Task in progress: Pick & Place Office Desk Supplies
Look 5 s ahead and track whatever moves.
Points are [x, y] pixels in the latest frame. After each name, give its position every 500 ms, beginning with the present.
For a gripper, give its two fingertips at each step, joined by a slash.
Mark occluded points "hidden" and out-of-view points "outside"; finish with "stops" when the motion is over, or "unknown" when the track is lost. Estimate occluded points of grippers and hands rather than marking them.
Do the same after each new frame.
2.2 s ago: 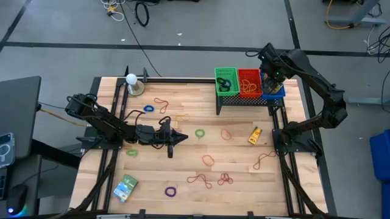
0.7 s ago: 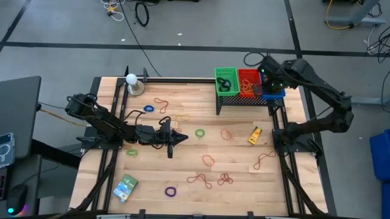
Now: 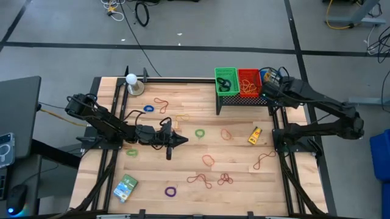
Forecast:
robot's right gripper: [281, 94]/[281, 94] [280, 87]/[280, 87] [280, 80]/[280, 80] [280, 84]/[280, 84] [271, 91]/[271, 91] [272, 88]/[272, 89] [275, 87]/[276, 87] [257, 95]/[258, 95] [236, 143]/[236, 143] [228, 153]/[232, 149] [227, 134]/[231, 132]

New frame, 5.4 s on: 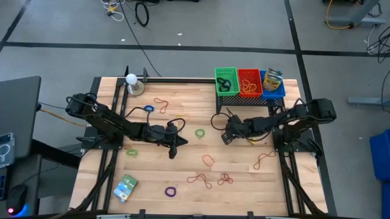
robot's left gripper: [188, 142]/[188, 142] [188, 142]/[188, 142] [188, 139]/[188, 139] [187, 137]/[187, 137] [187, 138]/[187, 138] [188, 141]/[188, 141] [187, 144]/[187, 144] [182, 150]/[183, 151] [182, 160]/[183, 163] [179, 167]/[181, 172] [175, 183]/[176, 190]
robot's right gripper: [228, 133]/[230, 132] [230, 128]/[230, 128] [254, 82]/[254, 82] [250, 81]/[254, 80] [245, 80]/[249, 77] [227, 109]/[227, 109] [222, 127]/[222, 126] [223, 129]/[223, 129] [226, 132]/[226, 132] stops

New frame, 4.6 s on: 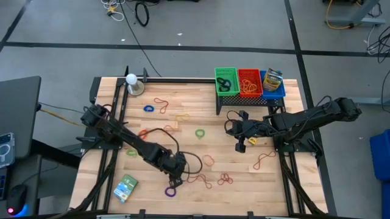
purple hair tie: [171, 192] hidden hidden hidden hidden [193, 162] [204, 142] [207, 137] [209, 137] [217, 122] [225, 94]
robot's left gripper: [178, 170]/[180, 176] [172, 185]/[173, 192] [171, 187]/[173, 192] [174, 183]/[175, 183] [184, 170]/[184, 170] [194, 160]/[194, 160] [205, 135]/[205, 135] [207, 135]/[207, 135] [208, 136]/[208, 136] [201, 127]/[202, 131] [194, 122]/[194, 122]
robot's right gripper: [226, 133]/[226, 132] [226, 133]/[226, 133] [226, 133]/[226, 133] [226, 133]/[226, 132] [226, 133]/[226, 132] [227, 136]/[227, 136] [221, 139]/[222, 138] [207, 137]/[211, 136] [208, 136]/[209, 136] [217, 129]/[218, 128] [230, 85]/[230, 84]

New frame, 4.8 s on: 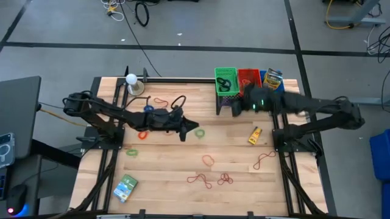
purple hair tie: [227, 101] [223, 87] stops
yellow rubber band: hidden [182, 117] [182, 117] [182, 117] [182, 117] [182, 117] [182, 117] [186, 124] [197, 129] [202, 132] [205, 133]
robot's left gripper: [199, 124]/[200, 125] [193, 122]/[193, 122] [193, 119]/[193, 119] [190, 124]/[190, 124] [179, 116]/[182, 117] [176, 115]/[179, 118] [176, 117]/[177, 118] [182, 122]/[182, 122] [199, 128]/[199, 128] [203, 127]/[203, 127] [204, 131]/[204, 131]
robot's right gripper: [227, 103]/[228, 102] [227, 82]/[228, 82] [227, 82]/[233, 79] [231, 92]/[232, 91] [230, 117]/[230, 117] [229, 117]/[229, 116] [228, 116]/[228, 115] [228, 119]/[228, 118] [220, 129]/[221, 126] [206, 131]/[209, 124] [207, 131]/[208, 128]

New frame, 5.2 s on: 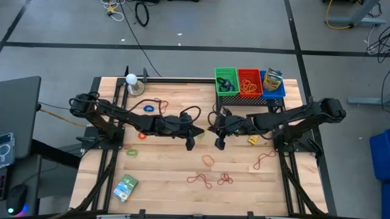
yellow rubber band: [205, 133] [221, 115] [236, 96] [246, 84] stops
robot's left gripper: [204, 131]/[204, 131] [197, 119]/[198, 123] [198, 117]/[198, 117] [195, 117]/[195, 117] [194, 118]/[195, 118] [194, 119]/[194, 119] [190, 118]/[191, 118] [180, 121]/[180, 122] [161, 152]/[164, 154] [138, 179]/[146, 183] [127, 190]/[135, 194]
robot's right gripper: [208, 129]/[208, 129] [222, 113]/[222, 112] [248, 76]/[248, 76] [252, 73]/[253, 73] [247, 81]/[253, 79] [247, 78]/[256, 75] [240, 99]/[240, 99] [234, 118]/[234, 118] [234, 119]/[234, 118] [233, 122]/[233, 122] [234, 124]/[234, 123]

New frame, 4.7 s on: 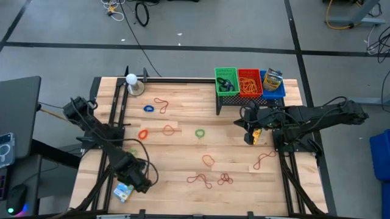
green and blue packet: [126, 188] [125, 189] [149, 167] [169, 149] [172, 147] [171, 148] [174, 147] [184, 144] [194, 141] [202, 138] [203, 139]
robot's left gripper: [129, 185]/[138, 190] [126, 192]/[132, 195] [149, 179]/[150, 179] [176, 149]/[177, 151] [171, 148]/[170, 156] [167, 150]/[166, 157] [169, 151]/[168, 156] [171, 154]/[171, 154] [183, 152]/[183, 152] [203, 138]/[203, 138] [202, 139]/[202, 139]
robot's right gripper: [234, 123]/[234, 123] [234, 124]/[234, 123] [234, 124]/[234, 123] [234, 124]/[234, 123] [234, 123]/[234, 123] [234, 123]/[234, 123] [233, 123]/[233, 122] [233, 123]/[233, 122] [233, 127]/[233, 126] [220, 144]/[217, 135] [211, 143]/[208, 133]

